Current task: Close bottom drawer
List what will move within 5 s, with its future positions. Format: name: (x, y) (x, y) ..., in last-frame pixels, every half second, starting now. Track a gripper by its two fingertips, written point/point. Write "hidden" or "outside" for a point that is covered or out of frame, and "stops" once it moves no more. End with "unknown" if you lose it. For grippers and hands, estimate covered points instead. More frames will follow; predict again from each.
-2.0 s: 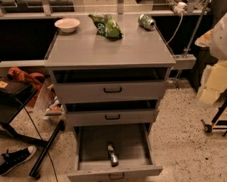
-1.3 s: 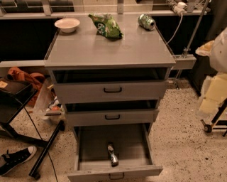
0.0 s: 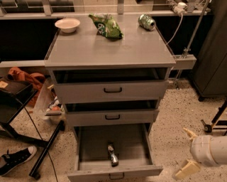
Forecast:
robot gripper: (184, 129)/(175, 177) (183, 128)/(173, 174) (178, 131)/(168, 175) (174, 144)/(164, 180) (171, 149)/(161, 181) (168, 150)/(159, 181) (165, 151)/(157, 181) (155, 150)/(149, 181) (147, 149)/(144, 181) (142, 148)/(140, 181) (138, 147)/(137, 180)

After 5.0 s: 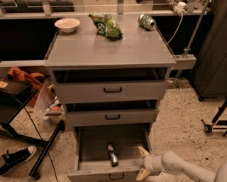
gray drawer with black handle: (114, 152) (114, 152) (114, 149) (113, 143) (113, 140) (113, 140) (113, 140) (113, 140) (113, 140) (113, 139) (113, 137)
crushed silver can: (113, 155) (113, 154) (112, 151) (112, 141) (111, 138) (111, 138) (111, 138) (111, 138) (111, 137) (111, 136) (111, 133)
robot gripper: (138, 147)/(137, 180) (134, 150)/(134, 174) (131, 155)/(131, 168) (129, 152)/(129, 157) (128, 150)/(128, 153) (129, 150)/(129, 153) (131, 152)/(131, 155) (133, 153)/(132, 156) (131, 153)/(131, 156) (130, 152)/(130, 156) (131, 148)/(129, 157)

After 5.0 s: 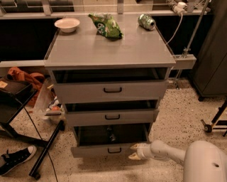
gray drawer with black handle: (113, 137) (113, 132) (113, 130) stops
crushed silver can: (111, 133) (111, 127) (111, 125) stops
robot gripper: (131, 148)/(129, 157) (133, 137)/(129, 160) (133, 132)/(128, 159) (133, 132)/(129, 159) (137, 134)/(133, 162) (138, 136)/(133, 162) (136, 137)/(132, 160) (136, 136)/(132, 159) (135, 135)/(132, 159) stops

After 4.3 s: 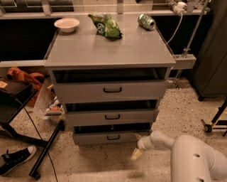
robot gripper: (135, 134)/(132, 159) (135, 133)/(132, 158) (135, 133)/(132, 158) (135, 133)/(132, 157) (135, 132)/(131, 157) (135, 132)/(131, 156) (135, 132)/(132, 156) (139, 128)/(135, 154) (143, 128)/(141, 154) (150, 128)/(149, 154) (159, 128)/(158, 155)

